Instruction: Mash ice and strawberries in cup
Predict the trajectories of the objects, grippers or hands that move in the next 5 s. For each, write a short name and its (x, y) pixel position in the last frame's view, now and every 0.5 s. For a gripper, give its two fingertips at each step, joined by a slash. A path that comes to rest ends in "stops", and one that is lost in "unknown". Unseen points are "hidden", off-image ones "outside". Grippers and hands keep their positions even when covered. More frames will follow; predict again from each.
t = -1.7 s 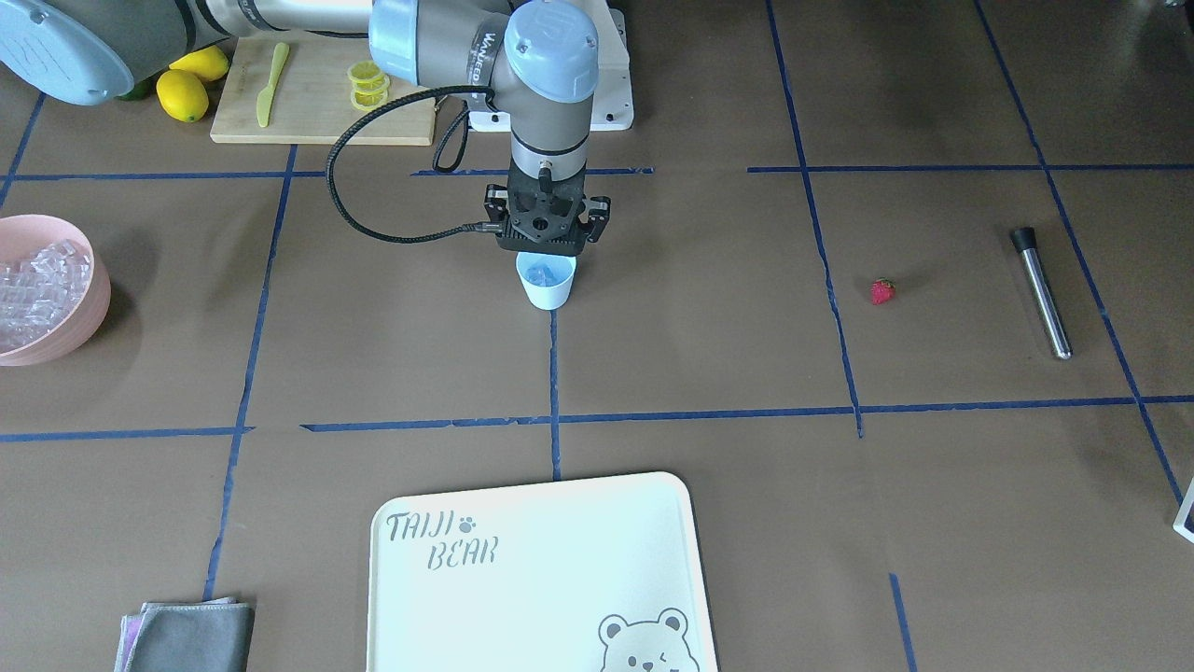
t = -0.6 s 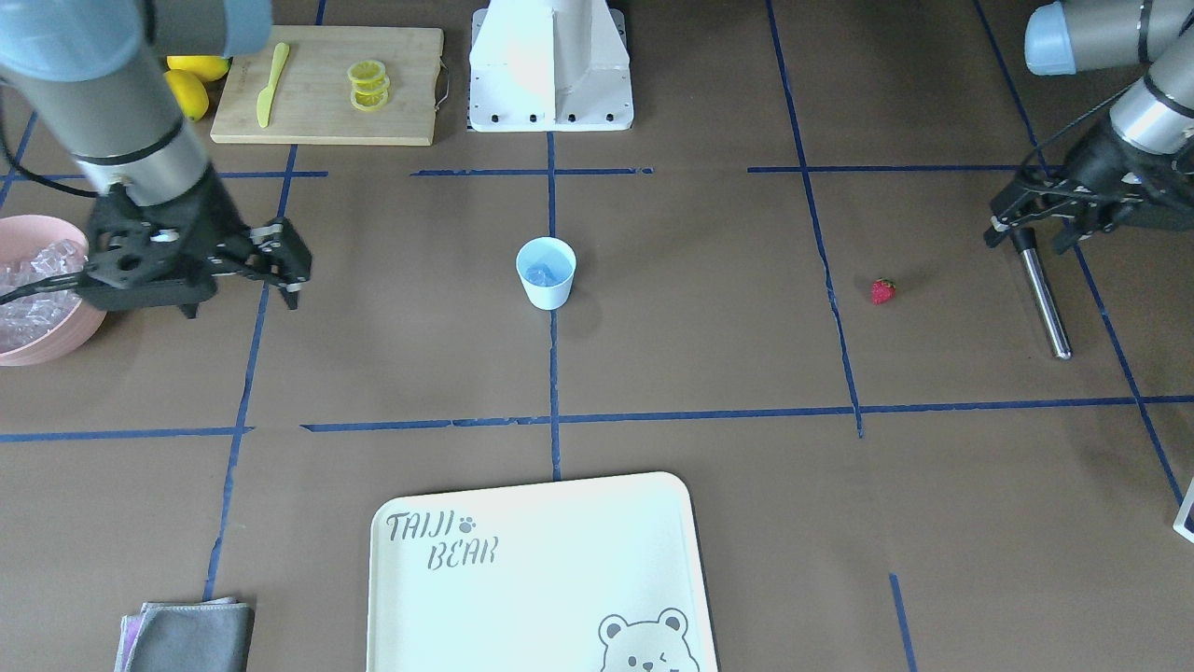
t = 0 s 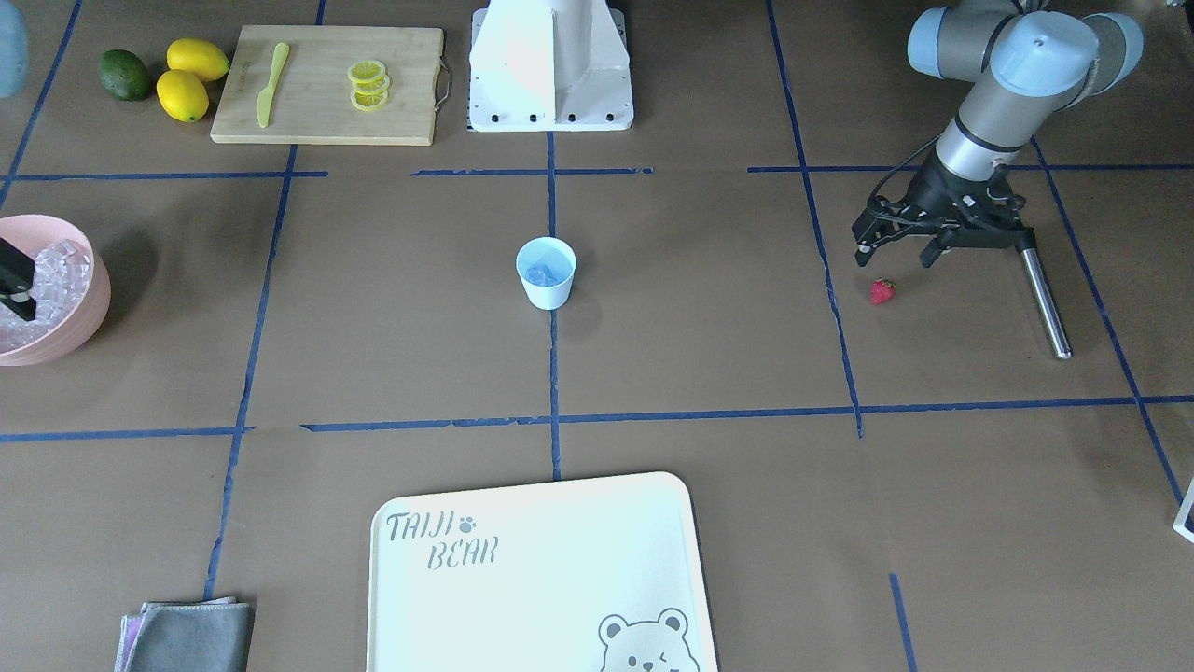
red strawberry: (882, 291) (882, 291) (882, 291) (882, 291) (882, 292) (882, 293) (830, 277) (757, 254) (692, 250) (628, 253) (565, 255)
robot's left gripper: (911, 267)/(852, 267) (910, 274)/(853, 275) (907, 282)/(852, 284) (907, 288)/(854, 290) (903, 290)/(857, 292) (891, 292)/(867, 293) (875, 273)/(854, 274) (778, 256)/(755, 258) (654, 226)/(631, 229) (573, 237)/(550, 241) (556, 255)/(533, 258)

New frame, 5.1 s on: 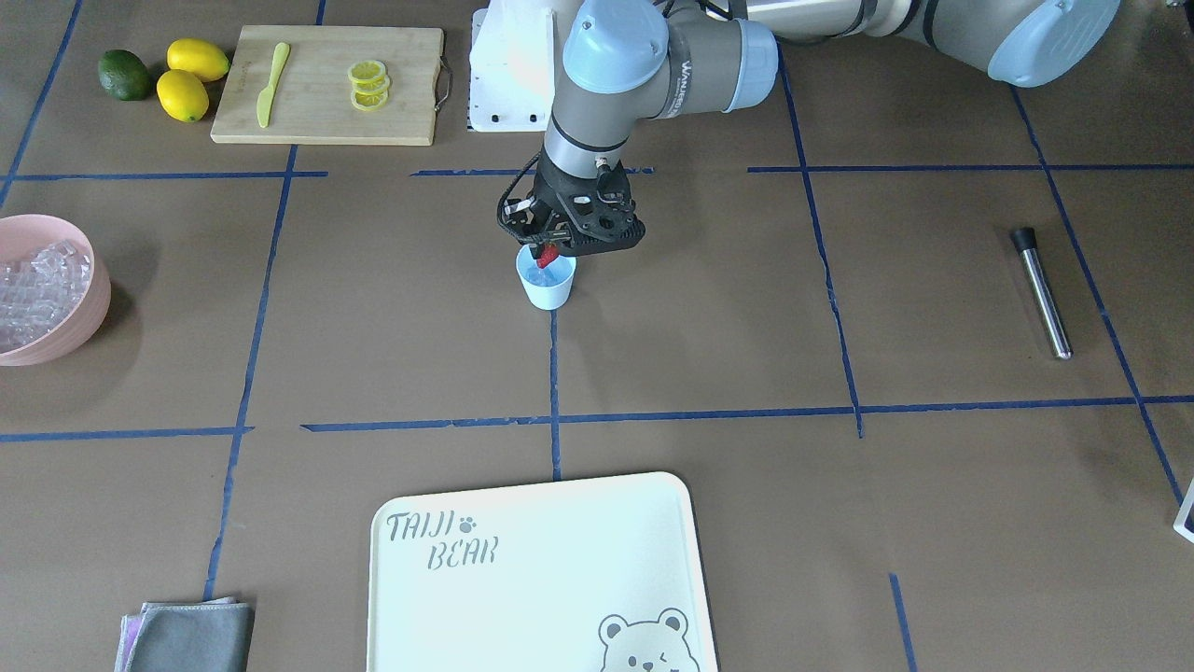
robot's left gripper: (555, 255)/(533, 258) (554, 252)/(532, 255) (560, 248)/(524, 253) (588, 248)/(521, 257) (721, 255)/(650, 261) (913, 267)/(838, 266) (1055, 266)/(981, 261) (1085, 291)/(1019, 288) (1090, 313)/(1030, 313) stops

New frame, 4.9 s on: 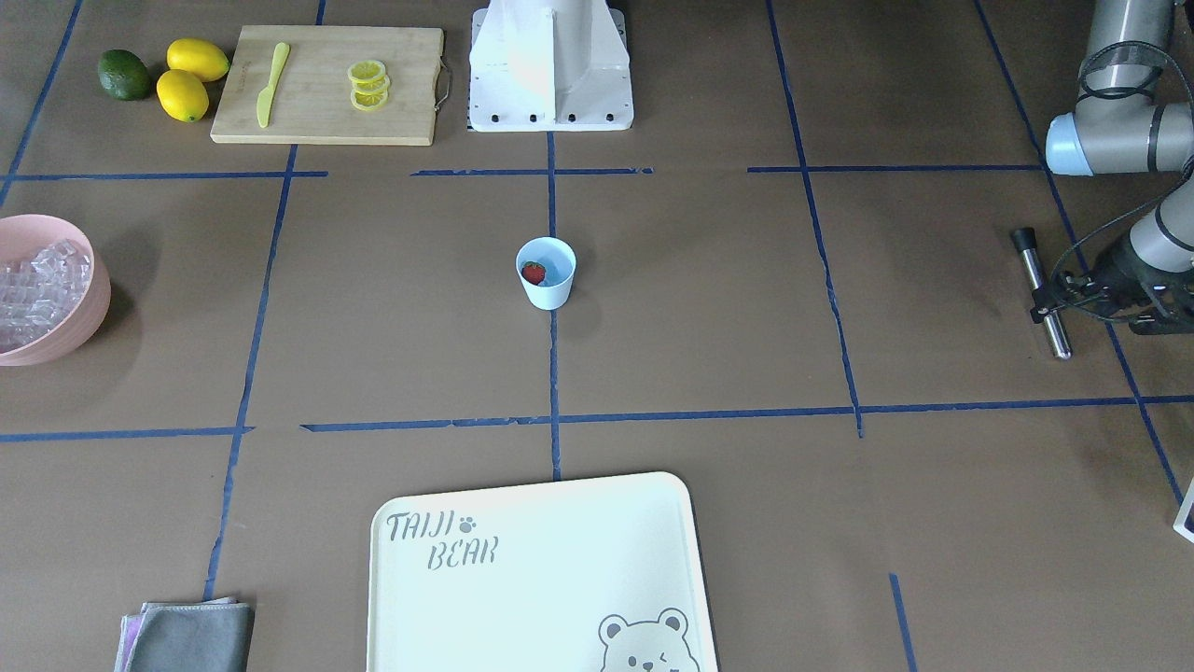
steel muddler with black tip: (1041, 291) (1041, 291) (1041, 291) (1041, 291) (1039, 290) (1022, 278) (968, 265) (883, 248) (780, 228) (679, 208) (603, 179)
robot's left gripper: (1092, 316)/(1033, 319) (1090, 322)/(1032, 324) (1085, 324)/(1028, 326) (1077, 326)/(1022, 327) (1054, 329)/(1033, 329) (1034, 319)/(1015, 318) (957, 307)/(934, 299) (798, 283)/(774, 269) (694, 227)/(673, 207) (685, 221)/(665, 201) (577, 167)/(560, 149)

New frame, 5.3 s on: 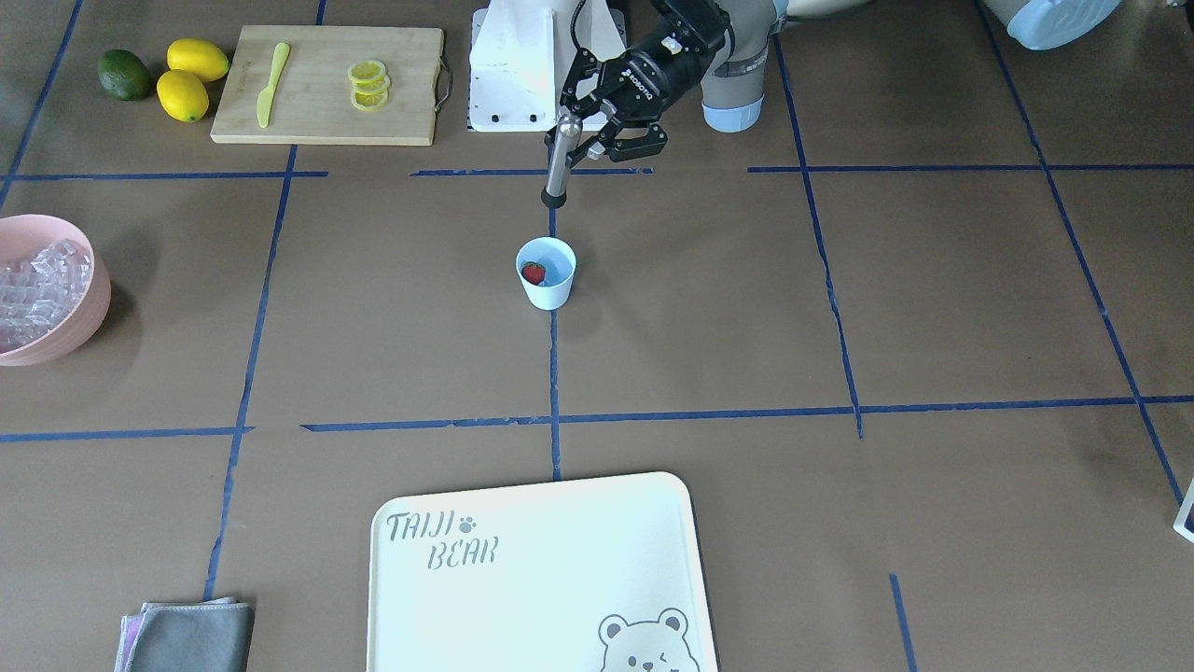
steel muddler with black tip: (560, 162) (556, 195) (554, 218) (555, 224) (556, 228) (557, 229) (558, 230) (558, 231) (555, 228) (554, 217) (558, 193)
robot's left gripper: (562, 167)/(544, 148) (547, 202)/(528, 183) (559, 233)/(540, 214) (559, 238)/(541, 220) (555, 234)/(537, 217) (557, 238)/(539, 221) (554, 237)/(537, 220) (554, 240)/(537, 223) (553, 239)/(536, 222) (552, 227)/(534, 209) (555, 197)/(534, 177)

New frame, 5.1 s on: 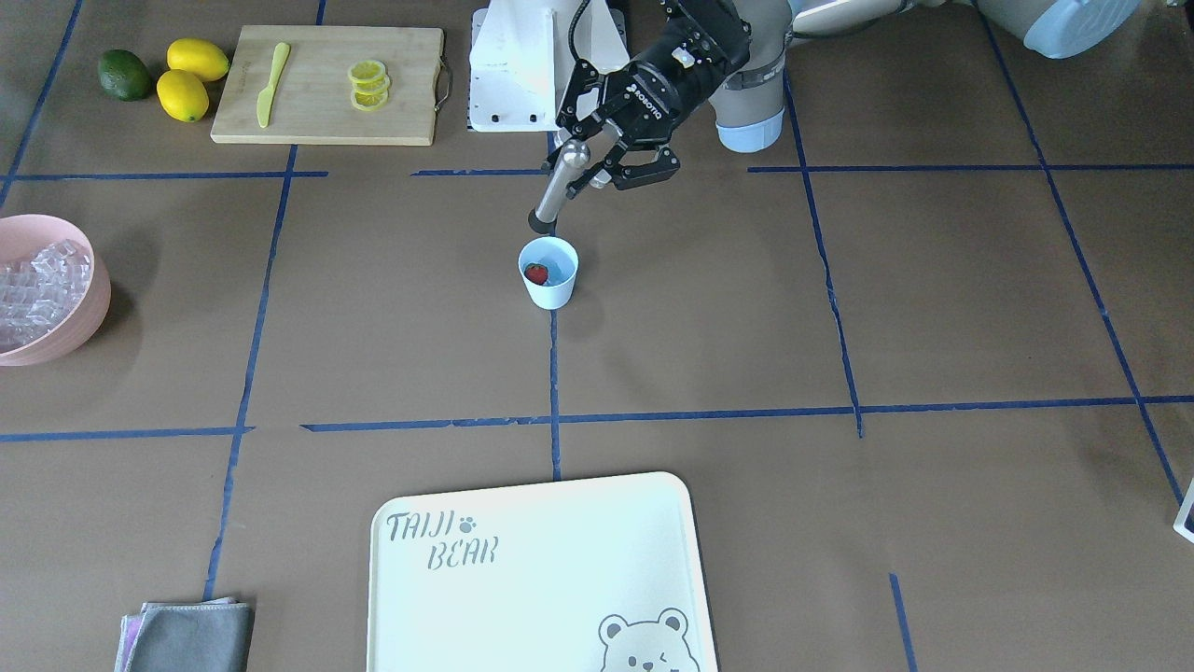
steel muddler with black tip: (560, 187) (726, 234) (892, 281) (998, 287) (1075, 281) (1059, 269) (1052, 264) (1055, 265) (1050, 272) stops
robot's left gripper: (564, 200)/(543, 178) (697, 287)/(679, 268) (902, 338)/(888, 329) (1040, 319)/(1029, 319) (1108, 320)/(1089, 322) (1090, 305)/(1070, 306) (1059, 300)/(1041, 301) (1066, 301)/(1047, 302) (1071, 303)/(1053, 304) (1091, 298)/(1035, 301) (1113, 279)/(1047, 278)

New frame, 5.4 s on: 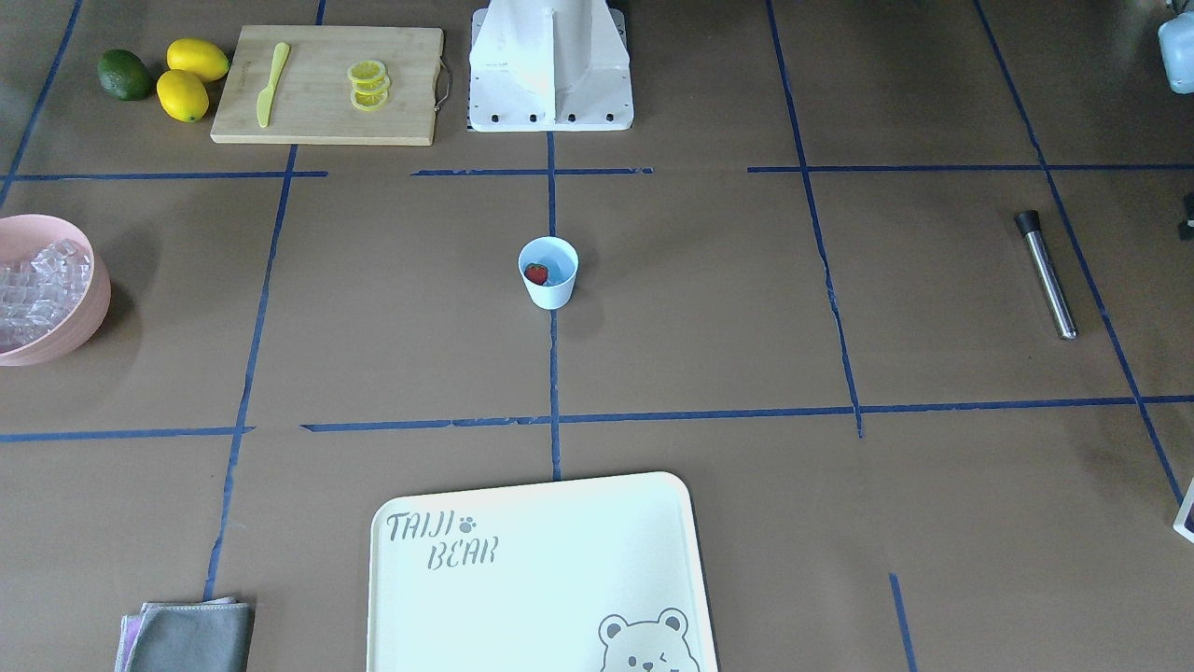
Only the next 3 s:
robot's left gripper: outside/(1178, 237) outside outside outside stops

